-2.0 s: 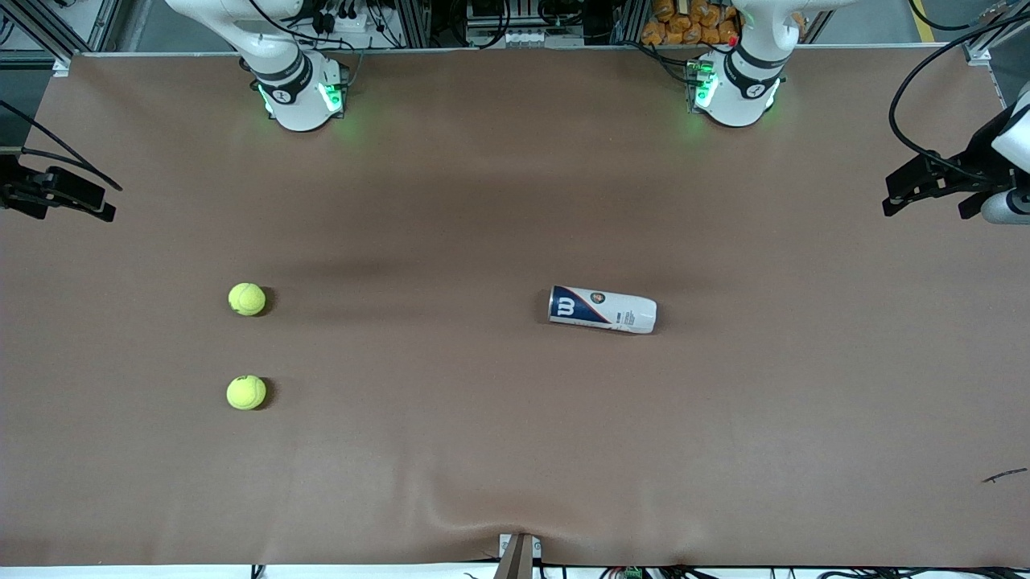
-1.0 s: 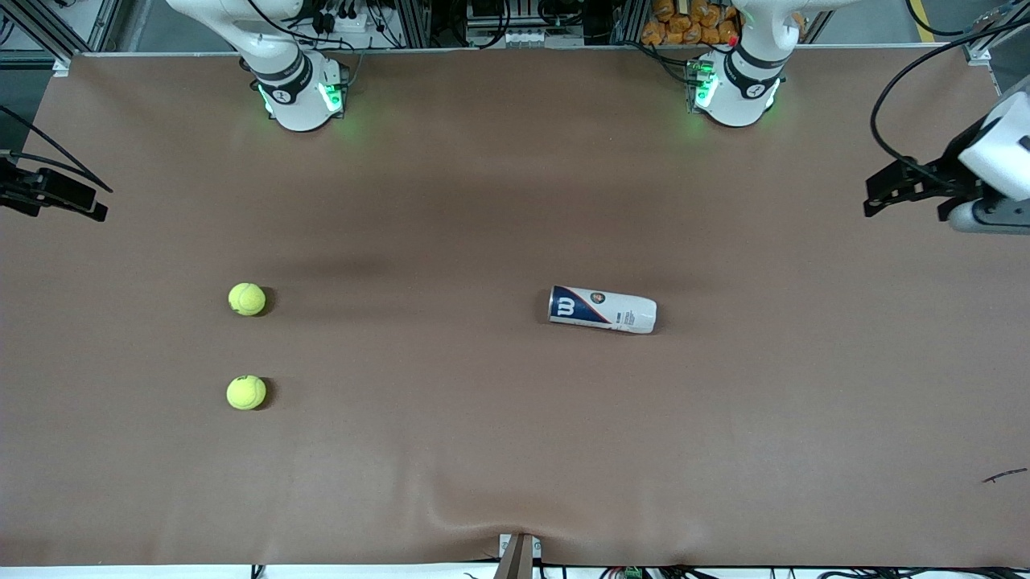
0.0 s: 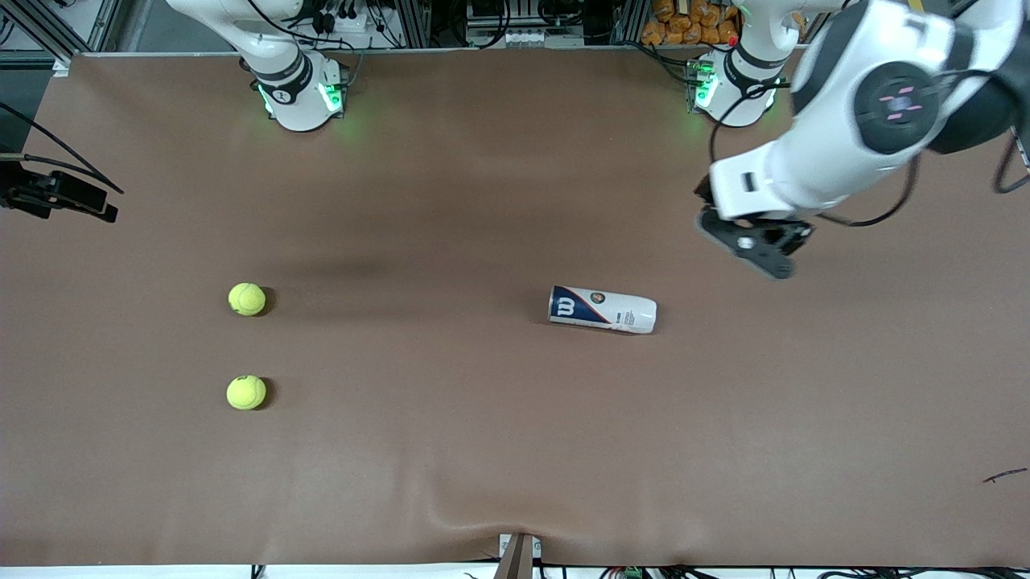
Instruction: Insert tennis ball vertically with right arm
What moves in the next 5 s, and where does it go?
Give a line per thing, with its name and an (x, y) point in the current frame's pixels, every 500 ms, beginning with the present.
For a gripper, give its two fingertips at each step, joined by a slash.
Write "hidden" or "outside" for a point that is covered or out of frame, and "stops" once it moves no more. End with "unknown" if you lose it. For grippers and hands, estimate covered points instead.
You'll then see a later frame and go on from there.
robot's left gripper: (708, 210)/(759, 243) (664, 228)/(691, 277) (630, 253)/(638, 302) (616, 269)/(619, 312) (609, 284)/(607, 324) (609, 287)/(606, 327) (608, 286)/(604, 325) (607, 289)/(601, 326) (609, 299)/(603, 327) (610, 306)/(604, 335) (603, 302)/(596, 334)
robot's right gripper: (52, 212)/(113, 216) (51, 213)/(113, 216) (48, 215)/(110, 218) (43, 209)/(105, 212) (40, 212)/(103, 215) (39, 213)/(102, 216) (41, 209)/(103, 213) (45, 212)/(107, 216) (45, 213)/(107, 217) (81, 225)/(138, 229) (142, 247)/(191, 250)

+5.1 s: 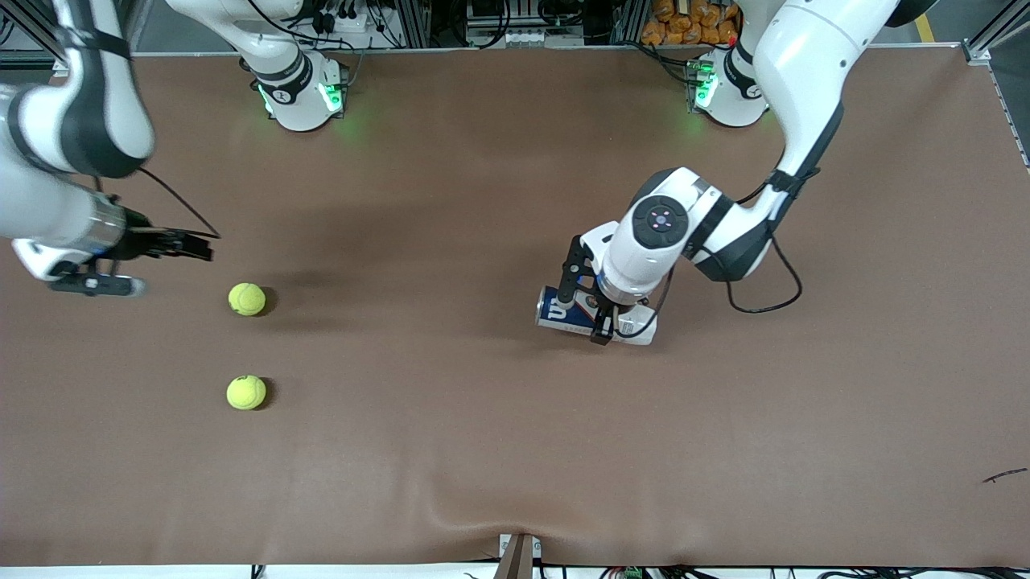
tennis ball can: (597, 317) (597, 323) (589, 322) (556, 316) (503, 296) (473, 285) (442, 274) (427, 269) stops
yellow tennis ball: (246, 299) (246, 299) (246, 299) (246, 298) (244, 297) (223, 288) (202, 279) (237, 261) (333, 244) (407, 241) (421, 248)
robot's left gripper: (602, 302)/(595, 335) (607, 310)/(600, 345) (602, 313)/(596, 349) (554, 304)/(551, 342) (499, 283)/(497, 320) (429, 251)/(428, 285) (420, 256)/(421, 287) stops
robot's right gripper: (163, 253)/(210, 255) (202, 274)/(245, 278) (212, 291)/(250, 299) (219, 291)/(256, 301) (226, 289)/(261, 300) (229, 294)/(255, 302) (185, 282)/(214, 289) (209, 253)/(240, 263) (336, 231)/(369, 245) (405, 223)/(435, 240) (408, 232)/(436, 250)

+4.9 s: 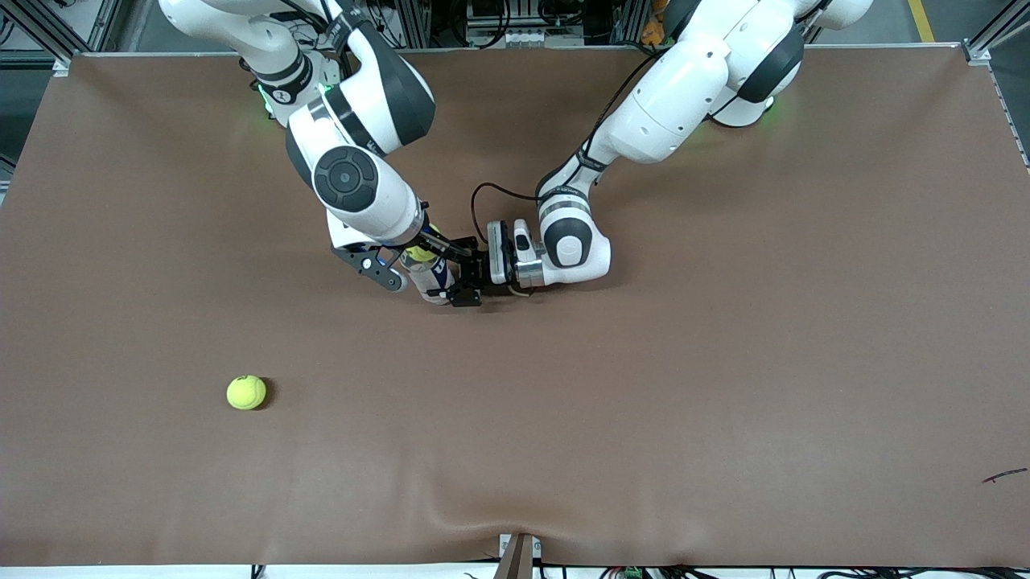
yellow tennis ball: (422, 246) (419, 257) (431, 279) stops
yellow tennis ball: (246, 392) (246, 392) (246, 392) (246, 392) (246, 392) (247, 391) (251, 385) (295, 342) (387, 262) (413, 252) (421, 255)
robot's right gripper: (410, 230)/(439, 247) (398, 231)/(438, 257) (360, 244)/(401, 274) (224, 322)/(269, 339) (218, 383)/(260, 395) (224, 383)/(263, 399) (233, 386)/(260, 397) (281, 330)/(313, 343) (374, 246)/(407, 262) (397, 231)/(427, 249) (403, 233)/(436, 253)

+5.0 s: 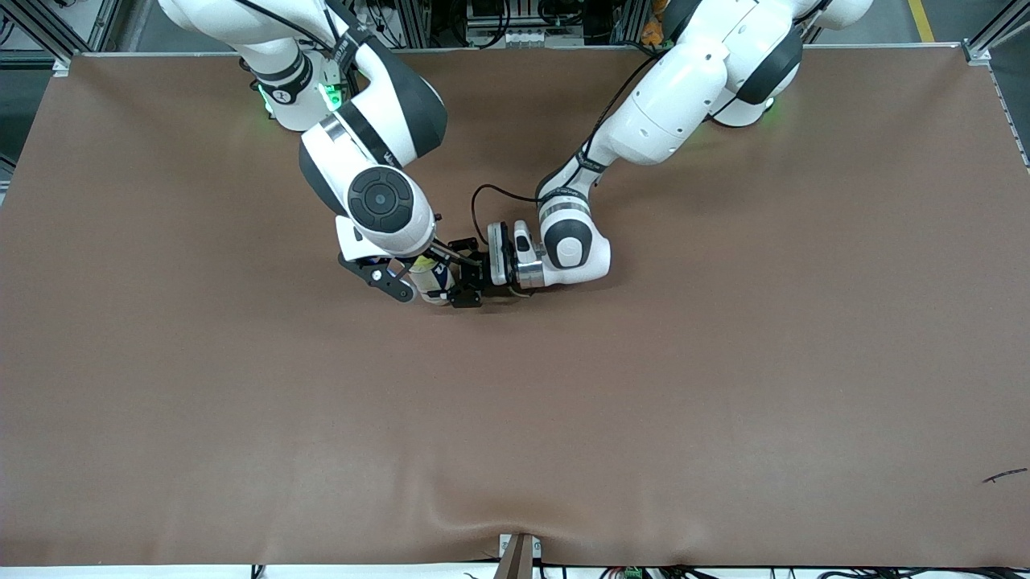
yellow tennis ball: (422, 256) (424, 259) (429, 269) (431, 276) stops
robot's left gripper: (426, 262)/(427, 294) (426, 263)/(427, 294) (432, 263)/(434, 303) (441, 273)/(445, 313) (451, 270)/(455, 310) (479, 258)/(483, 299) (528, 260)/(528, 302) (577, 265)/(571, 309) (647, 272)/(636, 318) (726, 263)/(715, 312) (802, 238)/(814, 284)
robot's right gripper: (402, 232)/(437, 253) (392, 234)/(435, 261) (273, 285)/(321, 301) (199, 294)/(249, 298) (173, 275)/(228, 272) (119, 259)/(176, 254) (57, 213)/(119, 213) (29, 197)/(93, 199) (28, 197)/(92, 200) (18, 196)/(82, 201) (17, 197)/(82, 201)

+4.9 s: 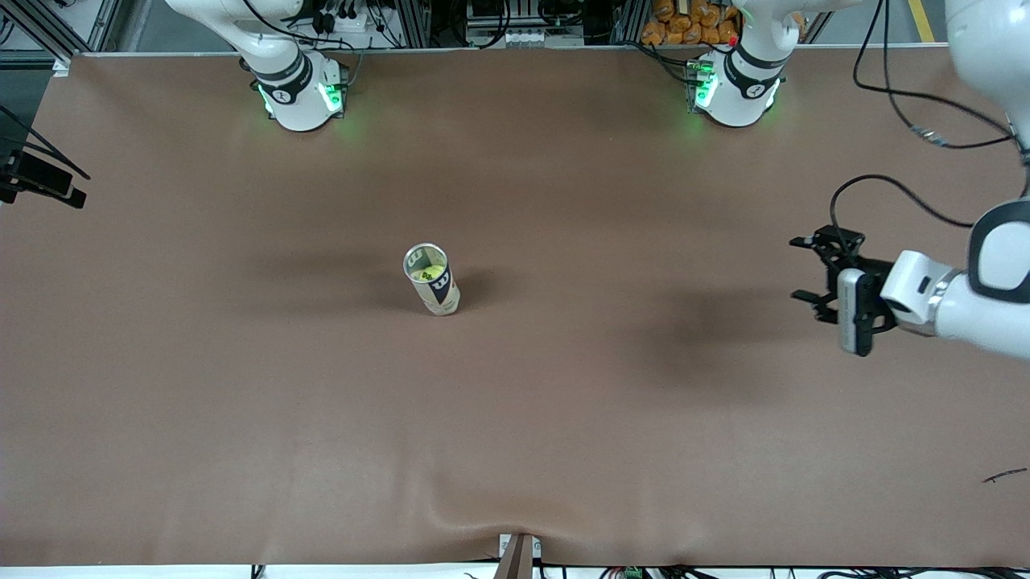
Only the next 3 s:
robot's left gripper: (792, 243)/(796, 291) (793, 221)/(833, 253) (808, 192)/(874, 202) (853, 202)/(919, 202) (870, 170)/(940, 167) (876, 188)/(944, 184) (882, 198)/(949, 195)

